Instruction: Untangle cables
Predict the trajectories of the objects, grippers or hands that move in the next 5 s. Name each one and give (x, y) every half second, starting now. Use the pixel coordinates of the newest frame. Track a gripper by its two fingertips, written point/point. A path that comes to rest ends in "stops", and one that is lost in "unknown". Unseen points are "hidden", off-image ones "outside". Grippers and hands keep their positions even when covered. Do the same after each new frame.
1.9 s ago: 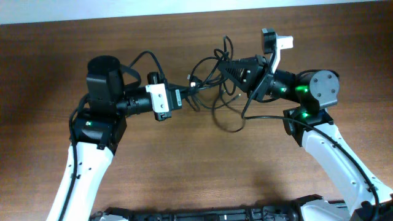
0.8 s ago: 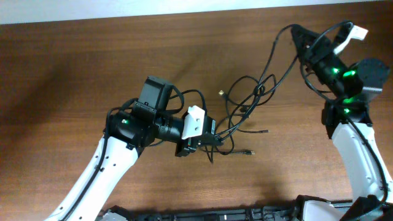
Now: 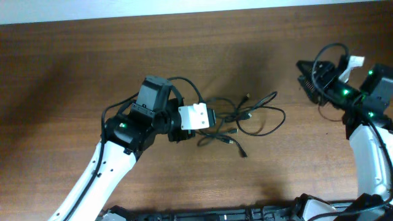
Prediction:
black cable with silver USB plug: (246, 118) (224, 115) (219, 95) (226, 93) (234, 98) (230, 98) (231, 98) (231, 98) (232, 97) (233, 92) (279, 90)
black cable: (224, 123) (209, 117) (210, 101) (221, 103) (225, 108) (219, 110) (219, 110) (220, 110) (220, 109) (218, 104) (256, 107)
black cable: (215, 124) (200, 118) (204, 104) (217, 104) (222, 109) (221, 107) (222, 107) (223, 107) (224, 106) (221, 101) (247, 109)
robot's left gripper: (203, 116)/(203, 116) (210, 92)/(210, 92) (193, 70)/(193, 70) (221, 76)/(221, 76) (225, 79)/(225, 79) (228, 77)/(228, 77) (229, 71)/(229, 71) (235, 82)/(235, 82) (229, 64)/(229, 64) (230, 66)/(230, 66) (232, 98)/(232, 98)
robot's right gripper: (295, 66)/(297, 79) (245, 91)/(253, 97) (258, 76)/(266, 92) (246, 71)/(252, 83) (239, 78)/(241, 85) (229, 87)/(229, 87) (229, 80)/(231, 86) (229, 81)/(231, 86) (227, 88)/(228, 94) (228, 91)/(228, 91) (299, 62)/(299, 63)

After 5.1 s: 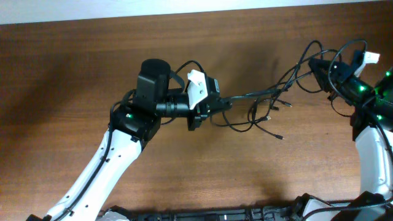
black cable with silver USB plug: (289, 89) (289, 104) (284, 114) (260, 101) (247, 95) (246, 92) (251, 83) (250, 82) (246, 80) (246, 80) (253, 87)
black cable: (264, 107) (261, 114) (254, 115) (235, 94) (226, 89) (226, 93) (230, 97) (231, 100) (216, 99) stops
black cable: (252, 110) (245, 117) (236, 117) (221, 94) (216, 86) (218, 91) (223, 100) (225, 103) (210, 92) stops
robot's left gripper: (231, 105)/(231, 105) (225, 122)/(225, 122) (227, 115)/(227, 115) (216, 77)/(216, 77) (209, 70)/(209, 70) (210, 71)/(210, 71) (220, 92)/(220, 92) (231, 99)/(231, 99) (204, 77)/(204, 77) (211, 79)/(211, 79) (211, 80)/(211, 80)
robot's right gripper: (311, 62)/(311, 62) (328, 86)/(328, 86) (319, 110)/(327, 131) (271, 103)/(284, 115) (241, 102)/(246, 100) (241, 99)/(241, 99) (243, 80)/(243, 80) (243, 71)/(249, 77) (243, 82)/(250, 92) (257, 62)/(261, 77) (232, 70)/(232, 70)

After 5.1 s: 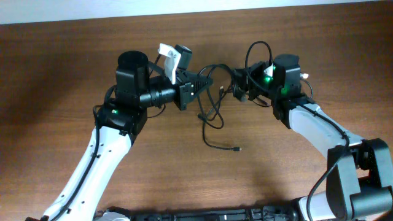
black cable with silver USB plug: (255, 89) (257, 103) (274, 97) (276, 86) (270, 82) (270, 83) (271, 83) (277, 86) (304, 100) (332, 114) (325, 136)
black cable: (216, 101) (216, 95) (202, 86) (190, 82) (184, 87) (179, 97) (179, 97) (181, 98) (189, 101) (198, 104) (198, 104)
black cable: (213, 93) (204, 90) (186, 93) (170, 96) (163, 101) (161, 109) stops
robot's left gripper: (212, 80)/(212, 80) (204, 78)/(204, 78) (165, 80)/(165, 80) (124, 81)/(124, 81) (111, 83)/(142, 75) (153, 87)/(181, 91) (160, 86)/(187, 96) stops
robot's right gripper: (233, 71)/(233, 71) (248, 93)/(248, 93) (304, 79)/(304, 79) (302, 80)/(302, 81) (272, 95)/(279, 102) (296, 91)/(321, 101) (290, 104)/(313, 121) (296, 99)/(315, 120) (312, 113)/(312, 113) outside outside

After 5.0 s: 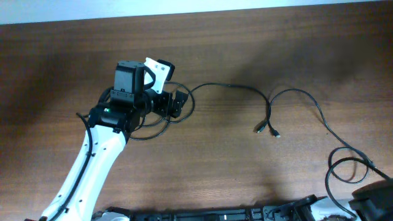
black cable with silver USB plug: (325, 136) (325, 136) (325, 136) (325, 133) (296, 113) (303, 125) (349, 164) (376, 189) (377, 192) stops
robot's left gripper: (160, 86)/(187, 97) (160, 86)/(187, 97) (160, 86)/(187, 97) (160, 87)/(187, 97) (160, 87)/(187, 97) (160, 87)/(187, 97) (160, 87)/(187, 97) (160, 87)/(187, 97) (160, 87)/(187, 97) (127, 98)/(158, 103) (112, 99)/(141, 104)
robot's right gripper: outside (312, 45)/(333, 65) (270, 80)/(292, 95) (282, 95)/(283, 96) (242, 75)/(242, 75) (268, 78)/(268, 79) (372, 113)/(372, 113) outside (314, 76)/(337, 94) (203, 68)/(226, 82) (170, 84)/(192, 98)

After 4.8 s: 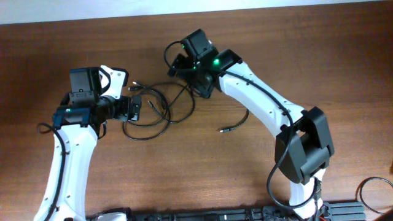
black cable: (193, 106) (192, 107) (178, 61) (238, 67) (318, 86) (369, 95) (370, 94) (360, 98) (354, 94) (358, 93) (365, 97)
black cable: (161, 109) (161, 109) (172, 99) (176, 101) (177, 108) (178, 112) stops
robot's right gripper: (171, 73)/(195, 89) (182, 96)/(182, 96) outside outside outside outside outside (367, 65)/(367, 65) (325, 81)/(356, 88) (284, 87)/(311, 88) (321, 88)/(348, 97)

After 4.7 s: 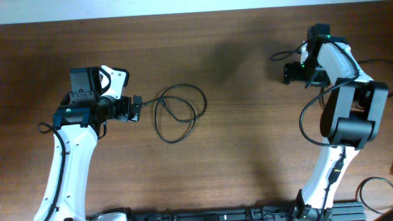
black cable: (359, 92) (369, 100) (379, 108) stops
black cable: (178, 112) (178, 112) (178, 112) (178, 112) (178, 112) (178, 112) (178, 112) (193, 105) (272, 77) (355, 77) (355, 77)
robot's right gripper: (287, 83)/(314, 85) (346, 97)/(372, 110) (362, 105)/(382, 124) (294, 61)/(323, 65) (202, 98)/(230, 95) (186, 120)/(213, 123) (191, 114)/(213, 118) (199, 113)/(219, 113) (301, 66)/(318, 75) (353, 83)/(372, 99) (257, 59)/(287, 62)

